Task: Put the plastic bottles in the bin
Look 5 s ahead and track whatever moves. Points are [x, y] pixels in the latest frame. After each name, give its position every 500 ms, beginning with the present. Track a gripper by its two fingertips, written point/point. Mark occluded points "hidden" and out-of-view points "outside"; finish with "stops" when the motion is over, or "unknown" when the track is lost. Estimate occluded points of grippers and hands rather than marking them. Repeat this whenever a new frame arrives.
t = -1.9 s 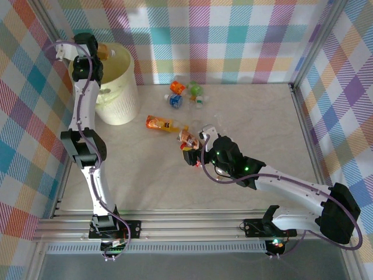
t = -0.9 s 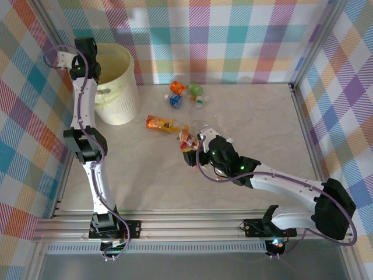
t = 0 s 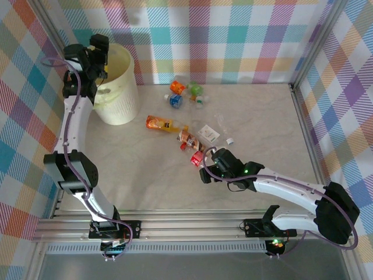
clear bottle with red label and cap: [199, 160] [198, 161] [197, 162] [194, 162] [192, 148] [186, 139] [184, 133] [182, 130] [162, 116] [130, 87] [108, 63]
robot's left gripper: [106, 62]/[107, 40] [145, 86]/[153, 72] [166, 121]/[178, 112] [169, 123]/[182, 114] [164, 127]/[178, 118] [177, 130]/[190, 125] [183, 127]/[191, 124] [182, 125]/[190, 123] [158, 113]/[168, 110] [118, 79]/[132, 75] [84, 41]/[99, 36]
robot's right gripper: [204, 172]/[223, 166] [204, 180]/[222, 171] [204, 185]/[220, 177] [206, 183]/[217, 176] [199, 171]/[210, 166] [189, 162]/[199, 159] [183, 160]/[192, 157] [181, 159]/[193, 156] [183, 157]/[199, 152] [185, 155]/[202, 150] [186, 155]/[203, 151]

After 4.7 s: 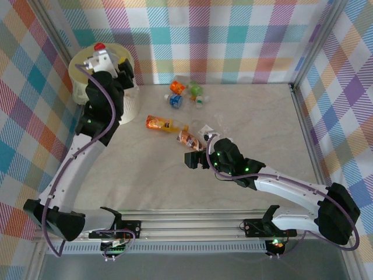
clear bottle with red label and cap: [117, 73] [102, 57] [87, 40] [99, 52] [114, 68] [112, 76] stops
robot's left gripper: [105, 64]/[121, 60] [77, 32]/[91, 26] [71, 25]/[84, 18] [84, 46]/[94, 39] [97, 58]/[109, 47] [97, 59]/[111, 46] [97, 55]/[112, 40] [105, 73]/[119, 59] [108, 103]/[122, 88] [108, 119]/[123, 105] [108, 122]/[124, 108]
robot's right gripper: [186, 154]/[203, 150] [186, 155]/[204, 151] [187, 155]/[205, 151] [188, 155]/[206, 151] [188, 157]/[206, 153] [190, 156]/[208, 154] [199, 150]/[218, 149] [209, 141]/[227, 136] [204, 140]/[220, 131] [206, 141]/[220, 131] [206, 145]/[221, 136]

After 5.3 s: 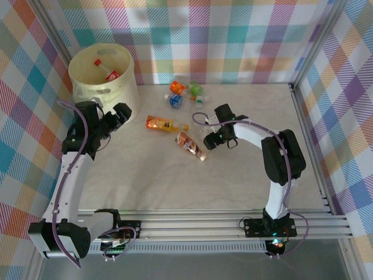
clear bottle with white label: [207, 132] [204, 126] [195, 123] [178, 122] [176, 123] [168, 124] [143, 118] [111, 79] [96, 50] [97, 53] hidden
robot's left gripper: [112, 124]/[127, 110] [135, 124]/[147, 114] [166, 126]/[178, 120] [171, 125]/[184, 119] [173, 123]/[180, 119] [169, 122]/[176, 118] [140, 120]/[149, 115] [100, 81]/[110, 73] [81, 49]/[87, 38] [74, 52]/[78, 40] [74, 65]/[79, 44]
robot's right gripper: [209, 144]/[221, 137] [208, 136]/[222, 130] [193, 136]/[206, 130] [178, 137]/[188, 129] [174, 138]/[184, 130] [173, 139]/[185, 128] [182, 130]/[198, 117] [187, 127]/[205, 117] stops

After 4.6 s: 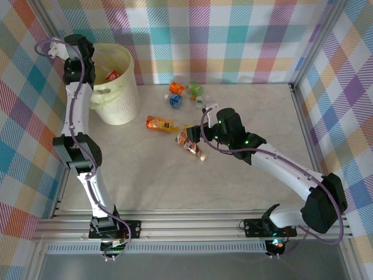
slim clear bottle with white cap: hidden hidden hidden hidden [233, 120] [233, 120] [232, 120] [232, 120] [231, 120] [227, 117] [207, 123]
robot's left gripper: [74, 55]/[78, 43] [74, 65]/[79, 44] [78, 66]/[86, 44] [93, 62]/[101, 43] [129, 83]/[136, 68] [123, 111]/[134, 99] [124, 135]/[136, 122] [124, 137]/[135, 124] [125, 138]/[136, 124] [130, 138]/[140, 124] [153, 133]/[163, 122]
robot's right gripper: [188, 128]/[207, 120] [188, 126]/[206, 118] [192, 120]/[213, 116] [199, 117]/[219, 116] [213, 115]/[232, 112] [225, 124]/[242, 118] [227, 126]/[239, 117] [226, 127]/[235, 121] [227, 127]/[232, 124] [220, 120]/[226, 119] [203, 126]/[207, 128]

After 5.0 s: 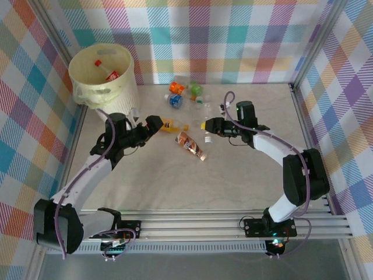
slim clear bottle with white cap: [207, 123] [185, 131] [179, 132] [172, 131] [160, 125] [148, 119] [124, 85] [104, 62] [95, 63] hidden hidden
robot's left gripper: [154, 133]/[164, 122] [170, 126]/[181, 118] [172, 126]/[182, 119] [175, 123]/[182, 118] [163, 123]/[172, 118] [136, 113]/[146, 106] [104, 70]/[115, 62] [81, 44]/[93, 35] [67, 45]/[79, 37] [62, 56]/[81, 45] [68, 53]/[88, 40]
robot's right gripper: [202, 127]/[207, 128] [180, 135]/[184, 136] [173, 140]/[176, 140] [172, 140]/[176, 141] [187, 130]/[201, 128] [223, 131]/[242, 132] [229, 133]/[248, 135] [230, 134]/[250, 137] [231, 134]/[250, 137] [235, 132]/[254, 137] [234, 133]/[253, 139]

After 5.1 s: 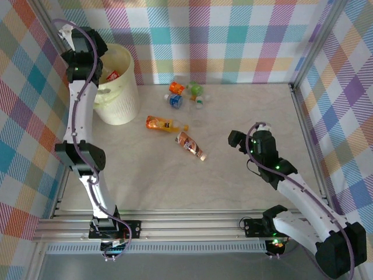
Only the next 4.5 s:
long orange juice bottle: [166, 124] [166, 124] [166, 124] [166, 124] [166, 124] [165, 124] [165, 123] [165, 118] [164, 115] [160, 116]
robot's left gripper: [71, 53]/[92, 39] [97, 82]/[115, 67] [131, 122]/[145, 107] [150, 140]/[160, 123] [154, 133]/[160, 115] [154, 130]/[158, 115] [154, 125]/[156, 116] [153, 119]/[155, 110] [153, 113]/[155, 104] [149, 109]/[156, 102]
robot's right gripper: [234, 133]/[253, 140] [226, 134]/[245, 139] [223, 130]/[241, 134] [224, 130]/[243, 134] [229, 135]/[248, 138] [232, 138]/[251, 141] [233, 138]/[251, 143] [233, 138]/[251, 143] [233, 137]/[250, 143] [223, 138]/[239, 142]

